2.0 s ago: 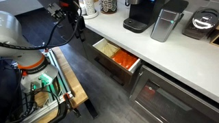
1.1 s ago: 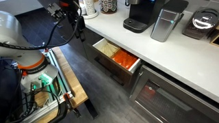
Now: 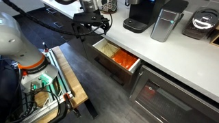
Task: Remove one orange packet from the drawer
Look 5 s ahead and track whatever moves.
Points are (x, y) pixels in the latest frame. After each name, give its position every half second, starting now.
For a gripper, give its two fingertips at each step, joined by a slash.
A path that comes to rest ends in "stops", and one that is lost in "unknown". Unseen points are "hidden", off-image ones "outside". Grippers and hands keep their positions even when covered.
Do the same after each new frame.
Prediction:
gripper: (106, 34)/(93, 33) (107, 34)/(94, 33) (107, 34)/(94, 33) (110, 40)/(98, 39) (112, 49)/(101, 46) (115, 51)/(104, 48) (118, 53)/(107, 50) (118, 53)/(107, 50) (121, 54)/(110, 51) (123, 58)/(112, 56) (125, 61)/(115, 58)

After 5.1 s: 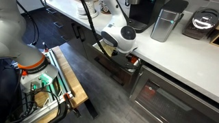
gripper: (126, 61)/(115, 58) (126, 60)/(118, 58) (124, 60)/(122, 59) (125, 59)/(124, 59) (125, 59)/(124, 59) (123, 61)/(122, 61) (120, 55)/(119, 55) (113, 47)/(112, 48) (111, 36)/(110, 36) (113, 31)/(111, 31) (117, 31)/(111, 32)

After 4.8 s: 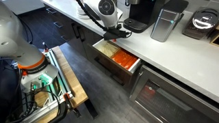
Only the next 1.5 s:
gripper: (114, 31)/(111, 32) (122, 31)/(112, 31) (123, 32)/(112, 31) (120, 31)/(108, 29)

